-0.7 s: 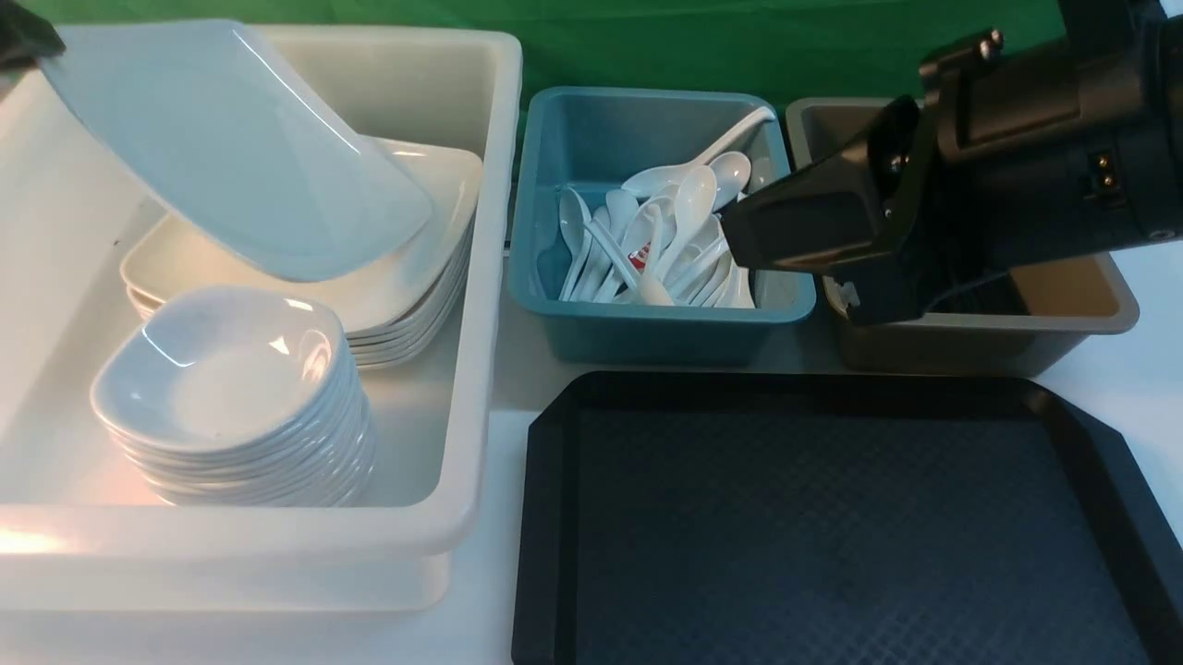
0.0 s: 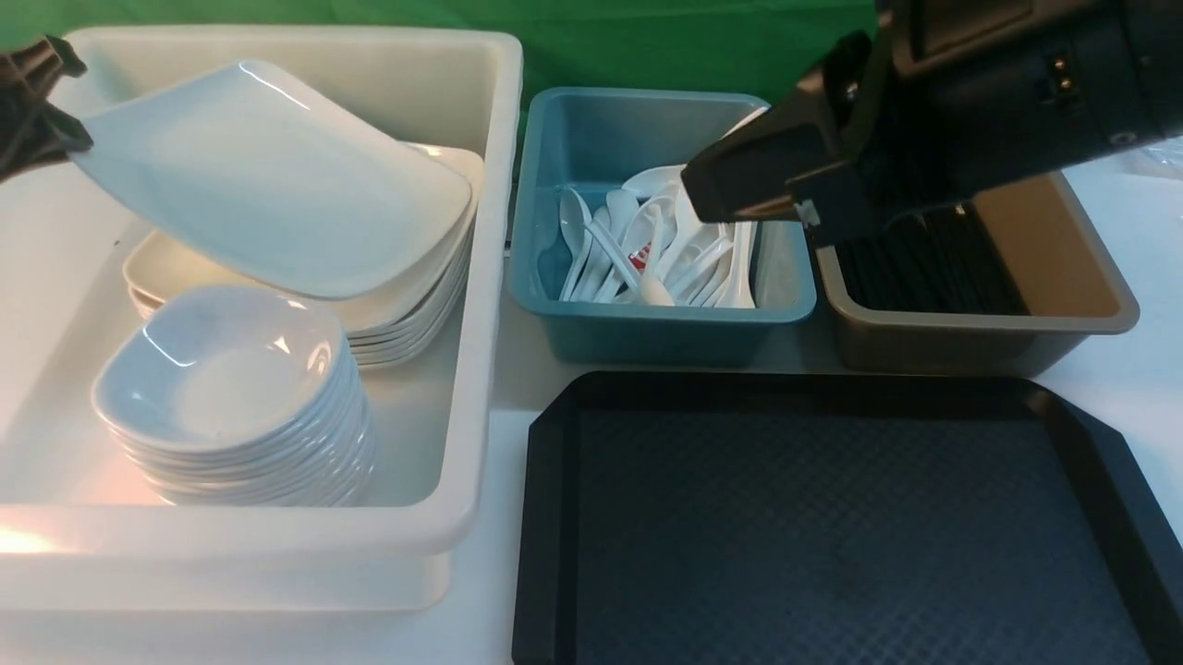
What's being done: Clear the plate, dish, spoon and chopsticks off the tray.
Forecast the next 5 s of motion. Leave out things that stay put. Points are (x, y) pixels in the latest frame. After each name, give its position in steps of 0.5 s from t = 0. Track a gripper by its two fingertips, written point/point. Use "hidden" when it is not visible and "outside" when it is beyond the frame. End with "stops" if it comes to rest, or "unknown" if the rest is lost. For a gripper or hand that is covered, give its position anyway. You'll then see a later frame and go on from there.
white square plate: (272, 181) (286, 197) (300, 212) (309, 222) stops
robot's left gripper: (70, 137)/(73, 135) (107, 202)/(110, 200) (116, 253)/(131, 246) (83, 243)/(133, 222) outside outside (137, 461)/(138, 462) (168, 477)/(170, 477) (123, 436)/(125, 437) (115, 435)/(118, 436) (31, 531)/(35, 532)
robot's right gripper: (704, 187)/(706, 185) (678, 208)/(680, 206) (679, 218)/(682, 216) (699, 240)/(701, 238) outside outside outside outside outside outside outside

